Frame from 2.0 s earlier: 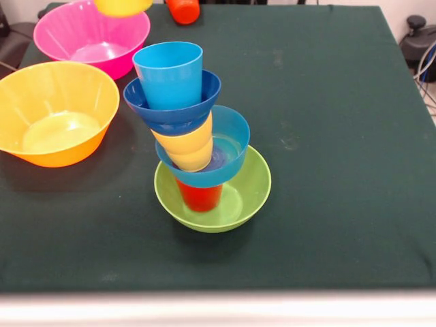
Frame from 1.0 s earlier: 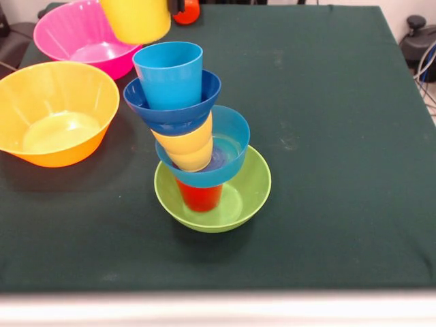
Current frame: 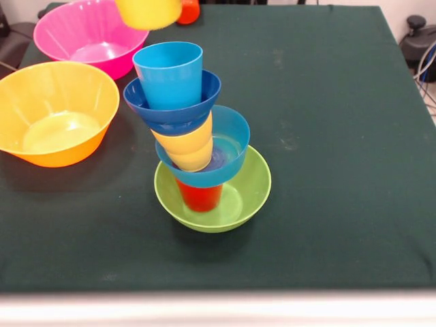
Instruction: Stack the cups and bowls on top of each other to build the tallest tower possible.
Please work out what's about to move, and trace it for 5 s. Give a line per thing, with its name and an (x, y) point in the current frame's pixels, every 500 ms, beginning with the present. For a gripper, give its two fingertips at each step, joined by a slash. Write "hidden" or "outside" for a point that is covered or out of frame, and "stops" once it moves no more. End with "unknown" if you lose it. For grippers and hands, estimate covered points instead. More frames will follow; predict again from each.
smooth yellow cup: (148, 10) (179, 11) (184, 12) (182, 12) (176, 13) (170, 16) (170, 19) (170, 22) (164, 20) (160, 20) (158, 20)
gripper: outside outside outside (218, 0)/(218, 0) (213, 2)/(213, 2) (208, 5)/(208, 5) (210, 17)/(210, 17) (212, 24)/(212, 24) (204, 21)/(204, 21) (197, 21)/(197, 21) (197, 21)/(197, 21)

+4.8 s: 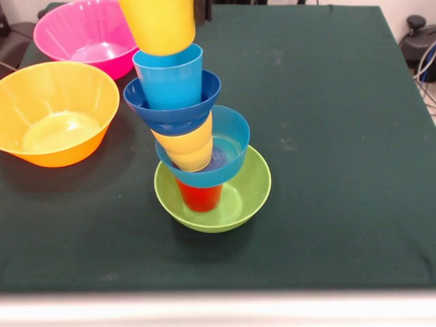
smooth yellow cup: (158, 20) (158, 20) (161, 20) (165, 18) (162, 14) (154, 12) (159, 12) (163, 14) (166, 14) (170, 17) (158, 18)
gripper: (197, 21)/(197, 21) (197, 21)/(197, 21) (199, 21)/(199, 21) (203, 16)/(203, 16) (198, 6)/(198, 6) outside (194, 0)/(194, 0) (198, 4)/(198, 4) (201, 3)/(201, 3) (212, 6)/(212, 6) (202, 14)/(202, 14)

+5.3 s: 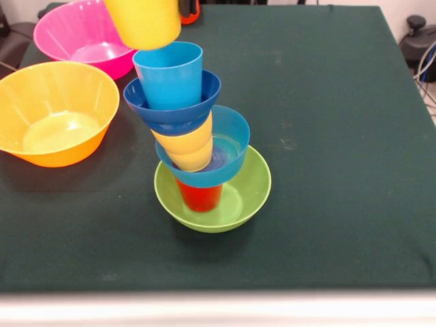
smooth yellow cup: (143, 18) (138, 18) (134, 25) (136, 32) (146, 25) (150, 16) (153, 12) (159, 14) (163, 14) (168, 15) (167, 15)
gripper: (182, 14)/(182, 14) (177, 15)/(177, 15) (176, 31)/(176, 31) (179, 51)/(179, 51) (189, 34)/(189, 34) (187, 1)/(187, 1) outside (196, 1)/(196, 1) (200, 3)/(200, 3) (205, 7)/(205, 7) (204, 7)/(204, 7)

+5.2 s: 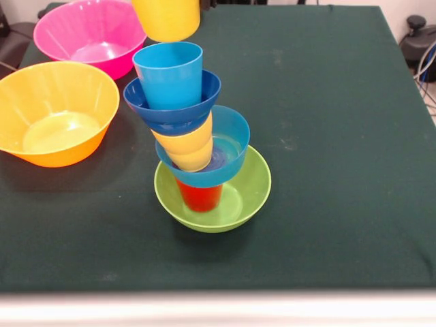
smooth yellow cup: (166, 16) (162, 16) (162, 17) (161, 18) (162, 20) (160, 23) (157, 25) (158, 29) (153, 64) (108, 151) (110, 151)
light blue cup: (170, 80) (170, 80) (170, 80) (170, 80) (170, 80) (170, 80) (170, 80) (169, 82) (155, 103) (117, 159) (118, 156)
dark blue bowl: (172, 102) (172, 102) (172, 102) (172, 102) (172, 102) (172, 102) (172, 102) (172, 103) (161, 118) (130, 169) (129, 167)
ribbed pale yellow cup: (185, 140) (185, 140) (185, 140) (185, 140) (185, 140) (185, 140) (185, 140) (184, 140) (174, 142) (122, 149) (89, 172)
translucent blue bowl: (203, 146) (203, 146) (203, 146) (203, 146) (203, 146) (203, 146) (203, 146) (203, 146) (205, 146) (224, 152) (249, 167)
large yellow bowl: (56, 113) (56, 113) (56, 113) (56, 113) (56, 113) (56, 113) (56, 113) (56, 113) (53, 113) (42, 110) (42, 110)
gripper: (202, 7)/(202, 7) (198, 7)/(198, 7) (198, 9)/(198, 9) (198, 14)/(198, 14) (200, 23)/(200, 23) (197, 26)/(197, 26) (196, 32)/(196, 32) (196, 32)/(196, 32) (217, 33)/(176, 30) stops

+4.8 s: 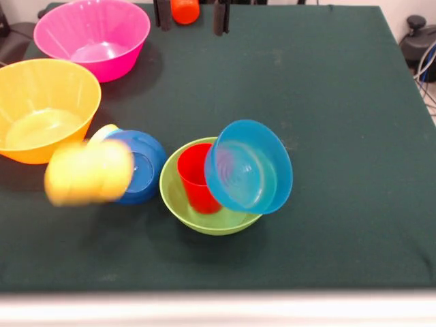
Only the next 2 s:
gripper: (217, 33)/(175, 29) (217, 33)/(175, 30) (224, 68)/(183, 64) (258, 119)/(220, 117) (267, 127)/(233, 123)

